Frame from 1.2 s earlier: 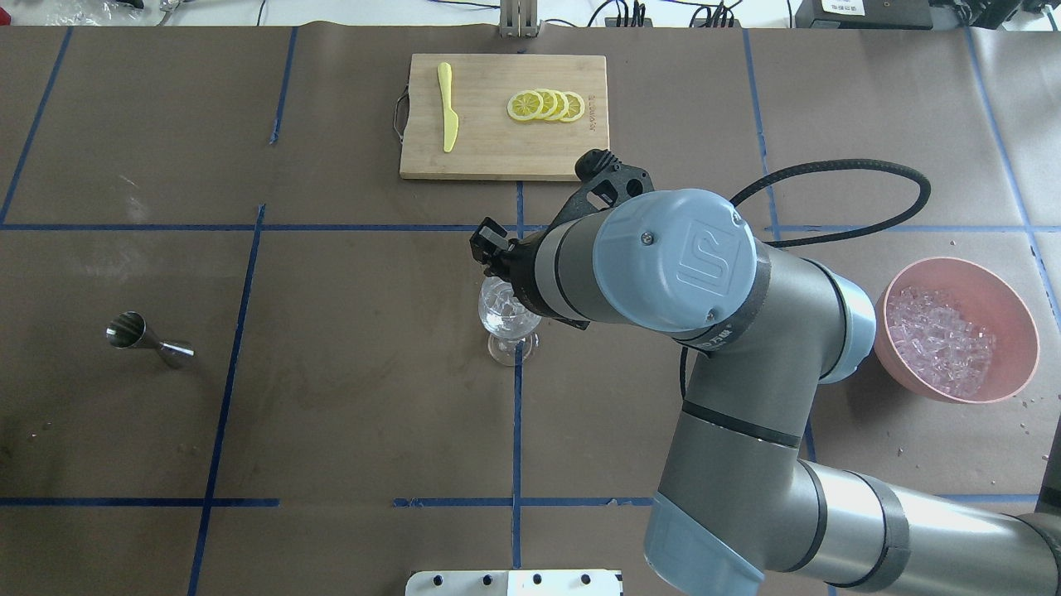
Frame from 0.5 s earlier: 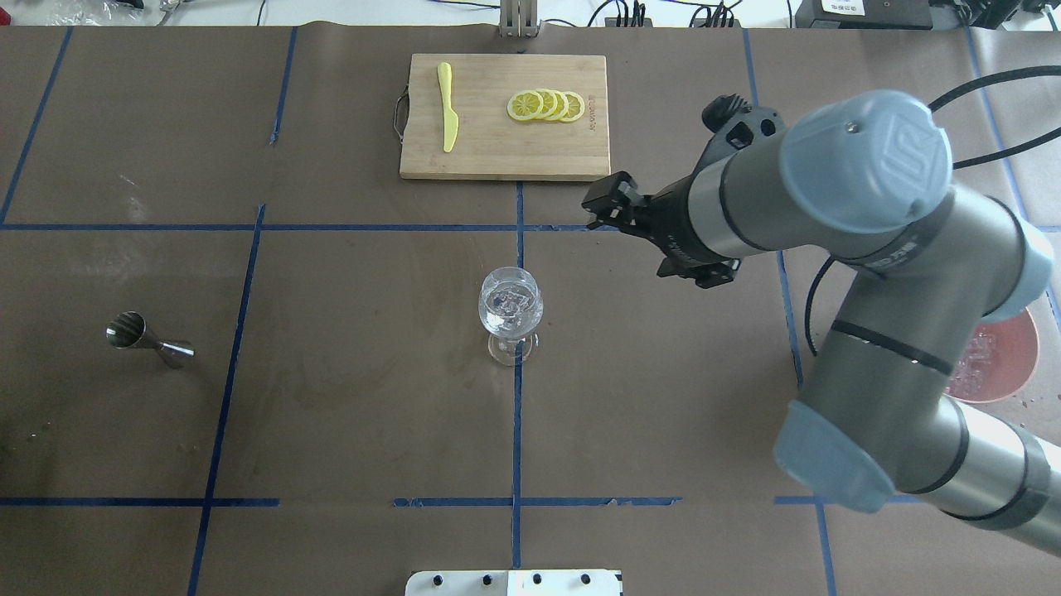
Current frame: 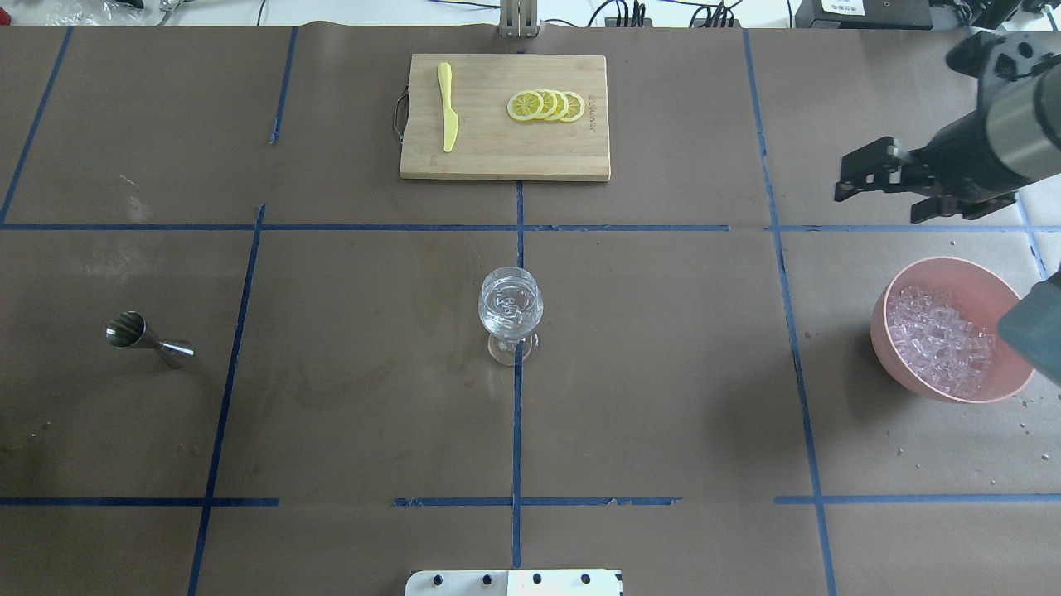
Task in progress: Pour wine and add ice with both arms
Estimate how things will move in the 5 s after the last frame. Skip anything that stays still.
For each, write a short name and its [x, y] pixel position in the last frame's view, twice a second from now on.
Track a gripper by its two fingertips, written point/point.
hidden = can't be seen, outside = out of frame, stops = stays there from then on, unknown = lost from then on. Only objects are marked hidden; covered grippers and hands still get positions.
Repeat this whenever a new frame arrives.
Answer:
robot's right gripper: [838, 199]/[907, 218] [1028, 183]/outside outside outside outside outside stops

